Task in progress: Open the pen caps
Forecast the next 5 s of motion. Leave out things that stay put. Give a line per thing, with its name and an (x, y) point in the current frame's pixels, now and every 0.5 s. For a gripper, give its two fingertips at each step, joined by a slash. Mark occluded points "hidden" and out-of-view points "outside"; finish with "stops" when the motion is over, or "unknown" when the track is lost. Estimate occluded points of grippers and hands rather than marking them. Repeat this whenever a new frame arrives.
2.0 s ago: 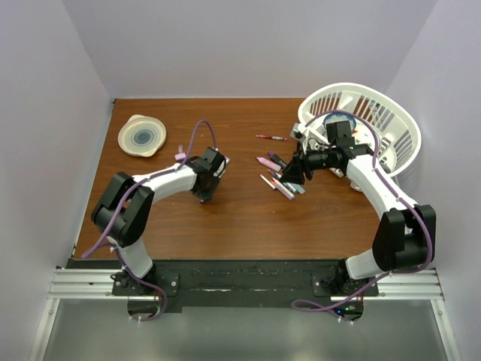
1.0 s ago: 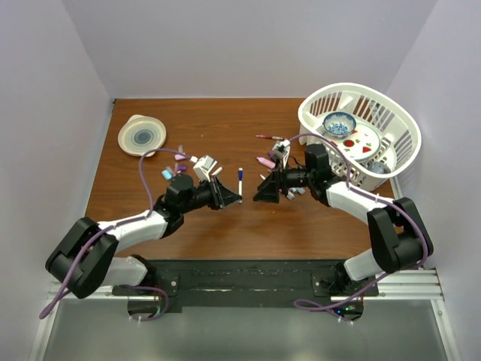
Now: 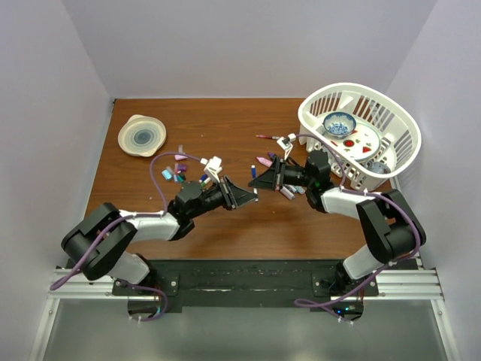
white marker with blue tip: (256, 186) (255, 187) (255, 195) (256, 196) (256, 196) (253, 194) (253, 200) (254, 204) (256, 203) (268, 195) (284, 186)
blue pen cap: (253, 171) (250, 174) (251, 184) (251, 186) (251, 186) (246, 182) (205, 163) hidden (174, 183) stops
robot's left gripper: (256, 195)/(257, 195) (243, 185)/(254, 189) (242, 178)/(254, 176) (250, 182)/(256, 181) (255, 181)/(257, 181) (248, 176)/(250, 175) (202, 147)/(204, 146) (173, 185)/(176, 183) (167, 187)/(174, 177) (167, 164)/(182, 156) (168, 163)/(188, 164)
robot's right gripper: (249, 185)/(249, 185) (249, 187)/(249, 187) (250, 196)/(250, 196) (249, 196)/(250, 196) (249, 196)/(249, 196) (246, 193)/(246, 192) (245, 201)/(245, 200) (247, 203)/(247, 203) (247, 203)/(248, 203) (269, 185)/(270, 184) (283, 183)/(284, 182)

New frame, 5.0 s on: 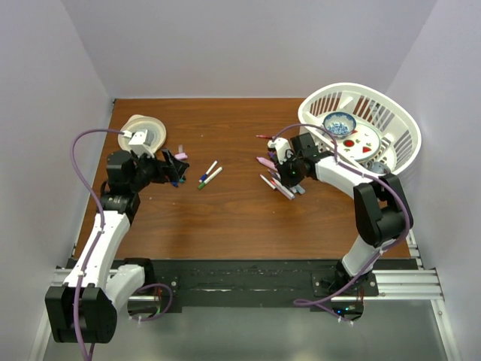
white marker with green tip: (212, 177) (212, 177) (212, 177) (212, 177) (212, 177) (212, 177) (222, 191) (250, 218) hidden hidden hidden
green pen cap: (201, 186) (201, 186) hidden (201, 186) hidden hidden hidden (242, 229) hidden hidden hidden
robot's left gripper: (168, 163)/(188, 164) (172, 167)/(191, 169) (193, 183)/(206, 184) (197, 183)/(207, 184) (197, 186)/(204, 188) (200, 187)/(203, 188) (212, 203)/(214, 204) (238, 229)/(239, 230) (248, 235)/(248, 236) (230, 194)/(242, 202) (223, 182)/(234, 178)
robot's right gripper: (283, 183)/(284, 182) (284, 183)/(287, 181) (278, 178)/(281, 175) (274, 182)/(276, 178) (273, 182)/(275, 179) (272, 183)/(274, 179) (268, 189)/(270, 183) (267, 228)/(261, 211) (262, 233)/(257, 223) (255, 225)/(255, 223) (244, 202)/(244, 200)

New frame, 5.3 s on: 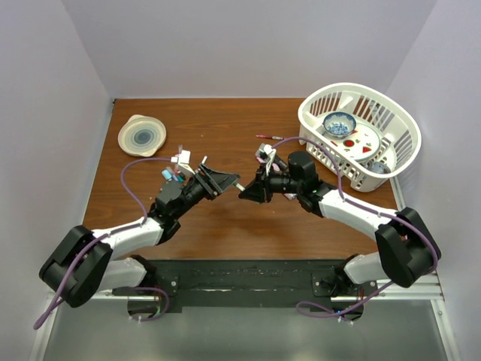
white marker with green tip: (248, 193) (248, 193) (248, 193) (246, 192) (243, 197) (245, 202) (250, 199) (259, 191) (275, 181) (287, 185) (287, 186)
green pen cap: (234, 181) (234, 181) (234, 181) (234, 181) hidden hidden hidden (174, 178) stops
robot's left gripper: (233, 179)/(238, 175) (235, 177)/(237, 175) (237, 178)/(238, 176) (238, 178)/(239, 177) (189, 143)/(189, 141) (172, 169)/(173, 167) (171, 185)/(174, 178) (166, 187)/(172, 175) (160, 151)/(177, 145) (164, 160)/(183, 159) (166, 161)/(185, 161)
robot's right gripper: (240, 195)/(240, 194) (239, 194)/(240, 192) (239, 194)/(240, 193) (239, 195)/(240, 193) (232, 203)/(233, 202) (239, 203)/(239, 201) (247, 204)/(247, 203) (251, 200)/(251, 199) (279, 176)/(280, 174) (287, 179)/(288, 178) (287, 182)/(289, 181)

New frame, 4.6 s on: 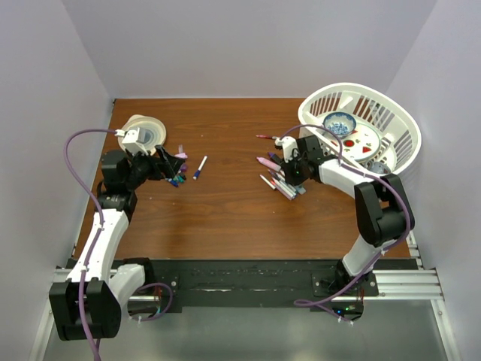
white marker with blue tip: (201, 166) (201, 166) (201, 166) hidden hidden hidden (221, 172) (263, 215) hidden hidden (266, 187)
blue pen cap: (196, 175) (196, 175) (196, 175) (196, 175) (196, 175) (200, 176) (215, 180) (254, 222) hidden (254, 221) (254, 192)
robot's left gripper: (164, 160)/(183, 160) (167, 162)/(186, 162) (176, 171)/(194, 170) (198, 161)/(210, 164) (194, 175)/(201, 177) (195, 176)/(200, 178) (212, 184)/(213, 184) (252, 226)/(253, 227) (256, 229)/(257, 230) (256, 222)/(257, 223) (236, 171)/(251, 182)
robot's right gripper: (287, 181)/(289, 180) (287, 182)/(289, 181) (285, 182)/(289, 179) (278, 180)/(281, 175) (276, 183)/(278, 178) (275, 183)/(277, 178) (272, 194)/(272, 184) (270, 223)/(265, 205) (268, 228)/(265, 219) (266, 219)/(266, 219) (263, 195)/(263, 194)

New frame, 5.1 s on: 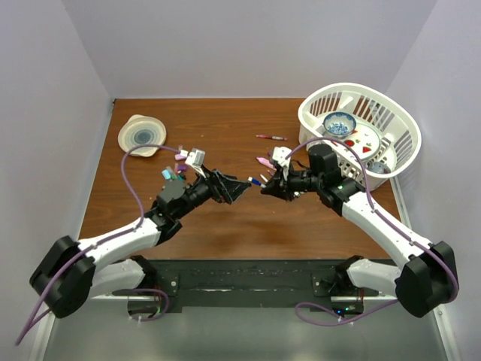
white marker with blue tip: (266, 187) (266, 186) (267, 186) (265, 189) (263, 193) (263, 195) (270, 193) (282, 187) (282, 188) stops
blue pen cap: (254, 180) (254, 179) (254, 179) (231, 181) (200, 184) (175, 186) (176, 191) stops
robot's left gripper: (237, 178)/(250, 183) (249, 173)/(252, 171) (254, 171)/(256, 170) (249, 167)/(250, 167) (172, 143)/(173, 142) (173, 187)/(174, 185) (166, 191)/(173, 178) (160, 158)/(175, 151) (163, 163)/(180, 162) (164, 164)/(182, 163) (162, 160)/(183, 160)
robot's right gripper: (261, 190)/(261, 189) (254, 187)/(255, 187) (252, 186)/(253, 186) (248, 186)/(248, 185) (245, 200)/(245, 199) (254, 198)/(255, 197) (261, 195)/(262, 194) (281, 181)/(282, 181) (285, 185)/(287, 183) (287, 184)/(291, 181) (297, 161)/(316, 142)

